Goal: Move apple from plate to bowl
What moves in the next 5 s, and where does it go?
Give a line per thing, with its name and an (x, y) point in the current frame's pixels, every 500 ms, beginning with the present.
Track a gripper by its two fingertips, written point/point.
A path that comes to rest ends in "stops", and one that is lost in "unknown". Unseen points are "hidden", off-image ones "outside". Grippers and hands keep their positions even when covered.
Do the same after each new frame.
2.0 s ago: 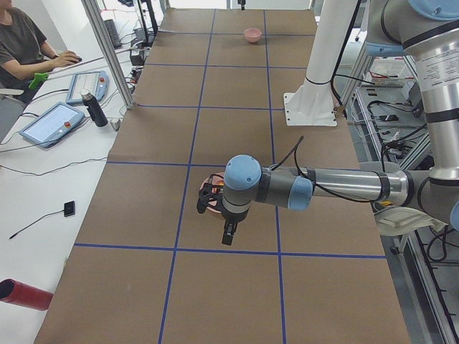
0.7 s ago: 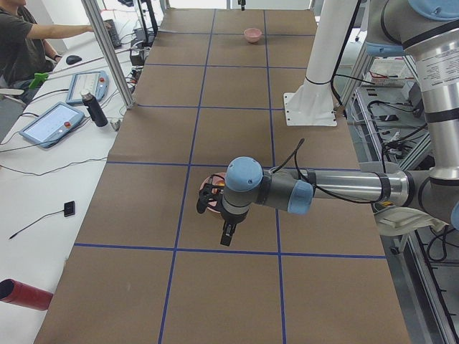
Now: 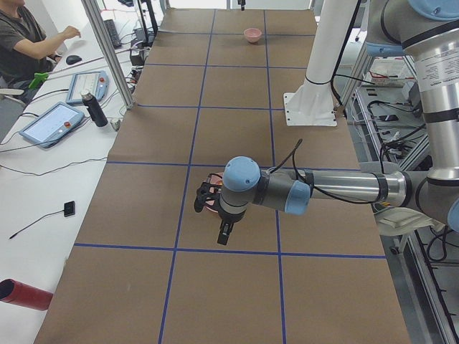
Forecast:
small pink bowl: (252, 35) (252, 35) (252, 35) (252, 35) (252, 35) (252, 35) (251, 37) (243, 51) (235, 64) (229, 77) (226, 88)
robot's left gripper: (222, 240)/(230, 216) (219, 240)/(228, 216) (221, 241)/(229, 217) (220, 240)/(229, 216) (219, 239)/(228, 215) (218, 237)/(227, 214) (219, 235)/(229, 211) (220, 235)/(230, 211) (220, 234)/(229, 211) (218, 228)/(225, 204) (217, 226)/(223, 201)
robot's right gripper: (242, 12)/(239, 6) (242, 13)/(239, 7) (242, 20)/(238, 15) (246, 27)/(242, 22) (249, 31)/(245, 26) (250, 34)/(246, 31) (247, 34)/(247, 33) (243, 35)/(243, 35) (235, 53)/(235, 53) (229, 75)/(229, 75) (224, 91)/(224, 91)

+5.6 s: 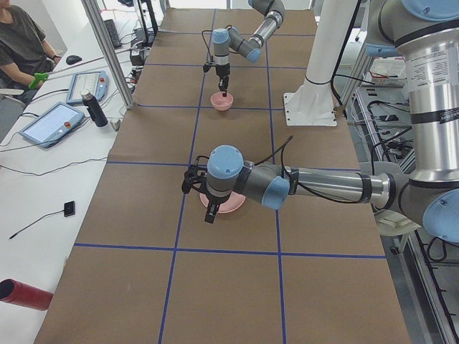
red and yellow apple: hidden hidden (222, 190) (222, 190) (222, 190) (222, 190) (222, 190) (223, 186) (224, 164) (225, 118) (222, 108)
robot's left gripper: (211, 217)/(219, 194) (211, 216)/(219, 193) (215, 209)/(221, 188) (219, 197)/(221, 177) (223, 191)/(223, 173) (222, 194)/(223, 177) (222, 198)/(223, 181) (223, 198)/(224, 183) (225, 174)/(227, 160) (226, 125)/(226, 113) (220, 100)/(218, 90)
robot's right gripper: (224, 97)/(224, 96) (222, 96)/(224, 93) (228, 82)/(231, 76) (230, 75)/(231, 68) (232, 73)/(232, 66) (234, 72)/(234, 65) (234, 72)/(234, 65) (234, 70)/(234, 64) (233, 64)/(233, 58) (233, 52)/(232, 45) (235, 38)/(233, 32)

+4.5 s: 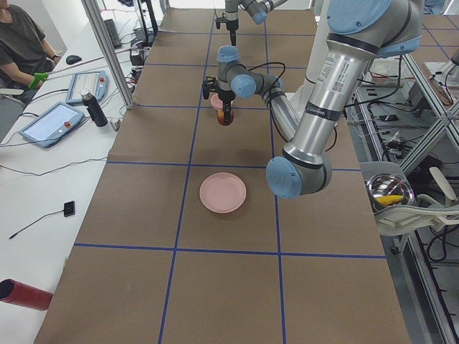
red and yellow apple: (225, 118) (222, 107) (218, 97) (219, 98) stops
robot's left gripper: (226, 124)/(226, 112) (219, 99)/(218, 90) (219, 103)/(219, 94) (222, 104)/(221, 94) (222, 107)/(222, 95) (232, 125)/(235, 112) (227, 159)/(233, 145) (211, 205)/(221, 188) (213, 240)/(221, 220) (211, 230)/(217, 210) (205, 237)/(214, 216)
robot's right gripper: (233, 51)/(232, 45) (235, 38)/(233, 32) (237, 36)/(234, 30) (237, 37)/(235, 31) (237, 37)/(235, 31) (237, 36)/(235, 30) (237, 34)/(235, 28) (237, 33)/(235, 27) (235, 30)/(233, 24) (233, 22)/(231, 16) (231, 16)/(229, 10)

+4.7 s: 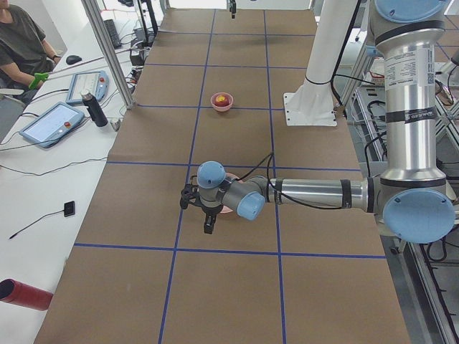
robot's left gripper: (210, 230)/(216, 209) (205, 239)/(213, 217) (212, 238)/(218, 215) (210, 241)/(215, 218) (202, 236)/(209, 213) (202, 231)/(209, 208) (202, 231)/(209, 208) (202, 232)/(209, 209) (201, 230)/(208, 207) stops
robot's right gripper: (233, 20)/(230, 13) (232, 15)/(229, 9) (232, 15)/(229, 9) (231, 16)/(229, 10) (226, 19)/(225, 13) (223, 17)/(222, 11) stops

